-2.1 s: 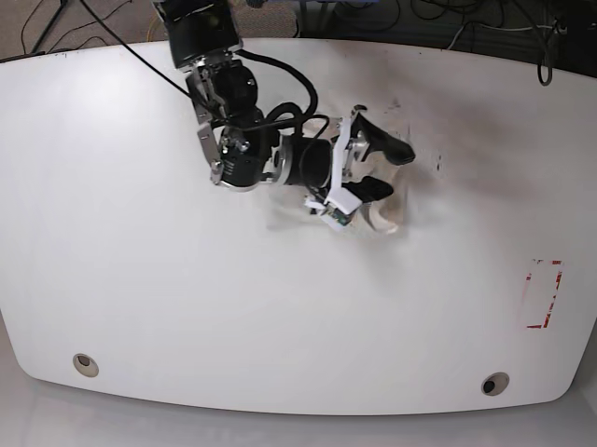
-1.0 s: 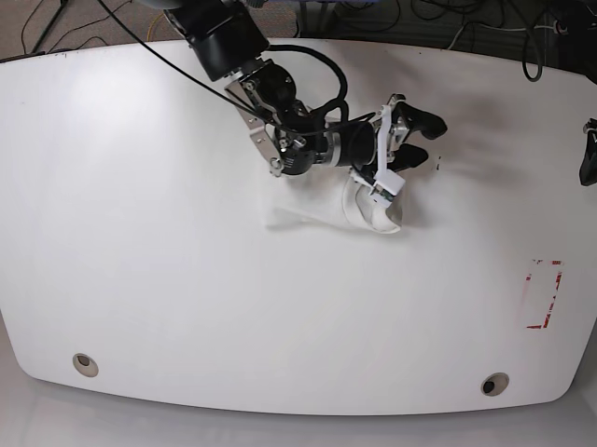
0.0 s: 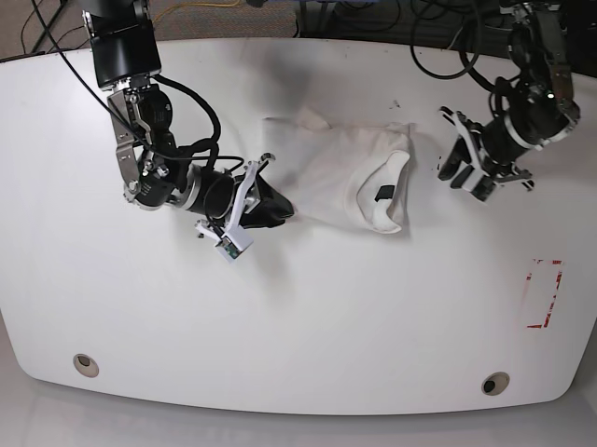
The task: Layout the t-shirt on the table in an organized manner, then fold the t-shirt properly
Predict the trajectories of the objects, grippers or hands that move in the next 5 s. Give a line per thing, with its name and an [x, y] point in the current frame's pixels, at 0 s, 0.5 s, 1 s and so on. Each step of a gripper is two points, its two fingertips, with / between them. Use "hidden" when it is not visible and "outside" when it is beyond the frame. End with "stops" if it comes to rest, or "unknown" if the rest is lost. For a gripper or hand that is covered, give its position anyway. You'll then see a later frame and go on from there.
white t-shirt: [338, 173] [338, 173] [339, 171] [335, 170] [332, 160] [328, 162] [330, 165] [332, 166] [337, 166] [345, 165] [347, 165]
robot's left gripper: [442, 186]/[434, 179] [362, 169]/[356, 161] [382, 163]/[376, 155] [394, 164]/[388, 157] [387, 193]/[382, 186] [364, 220]/[360, 212] [378, 256]/[373, 247] [375, 175]/[370, 166] [405, 163]/[399, 155] [392, 176]/[385, 168] [345, 210]/[338, 202]
robot's right gripper: [289, 217]/[283, 223] [276, 223]/[270, 229] [291, 211]/[284, 216] [291, 191]/[285, 195] [290, 150]/[284, 155] [291, 142]/[284, 147] [295, 154]/[288, 160] [290, 154]/[283, 158] [313, 148]/[307, 152] [311, 158]/[304, 162] [244, 184]/[237, 189]

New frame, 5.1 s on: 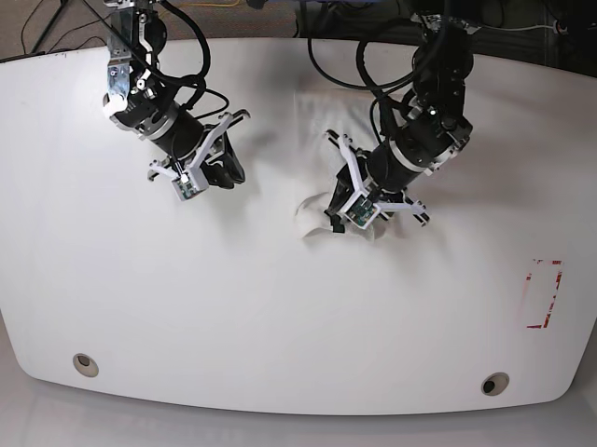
white t-shirt: [347, 165] [347, 165] [391, 162] [494, 158] [562, 155] [578, 153] stops
robot's left gripper: [340, 220]/[332, 214] [321, 187]/[314, 181] [364, 169]/[359, 162] [493, 173]/[487, 167] [558, 166]/[552, 161] [573, 175]/[567, 170] [593, 201]/[587, 196] outside [592, 82]/[585, 80] outside outside
robot's right gripper: [240, 184]/[232, 189] [226, 181]/[218, 185] [229, 175]/[221, 179] [230, 171]/[222, 175] [240, 169]/[232, 173] [240, 163]/[233, 168] [240, 160]/[233, 165] [242, 162]/[234, 166] [241, 162]/[234, 167] [243, 160]/[235, 165] [248, 150]/[240, 155]

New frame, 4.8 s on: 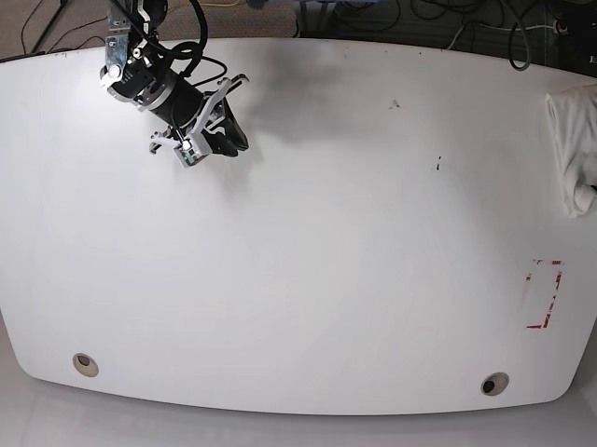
robot's left gripper: outside outside outside [595, 102]/[588, 100] outside/[595, 105] outside outside [527, 178]/[519, 174] [449, 158]/[440, 154] [412, 84]/[403, 80] outside
robot's right gripper: [245, 151]/[237, 156] [247, 150]/[240, 155] [247, 150]/[239, 155] [247, 151]/[239, 156] [246, 150]/[239, 155] [246, 150]/[239, 155] [246, 153]/[239, 158] [241, 169]/[233, 175] [227, 151]/[218, 155] [220, 81]/[211, 85] outside/[219, 2]

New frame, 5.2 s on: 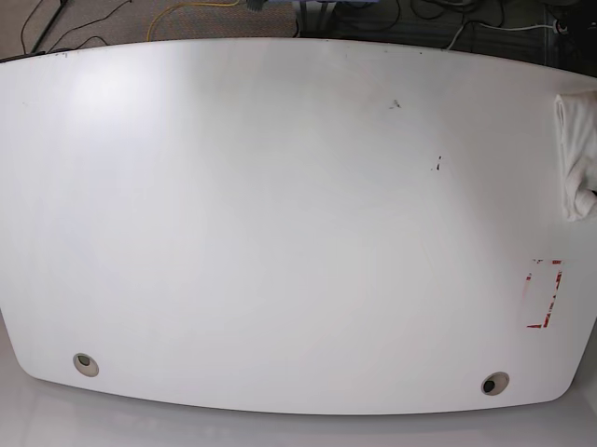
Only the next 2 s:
robot's left gripper: outside outside outside outside [425, 7]/[418, 5]
robot's right gripper: outside outside outside outside [241, 4]/[234, 4]

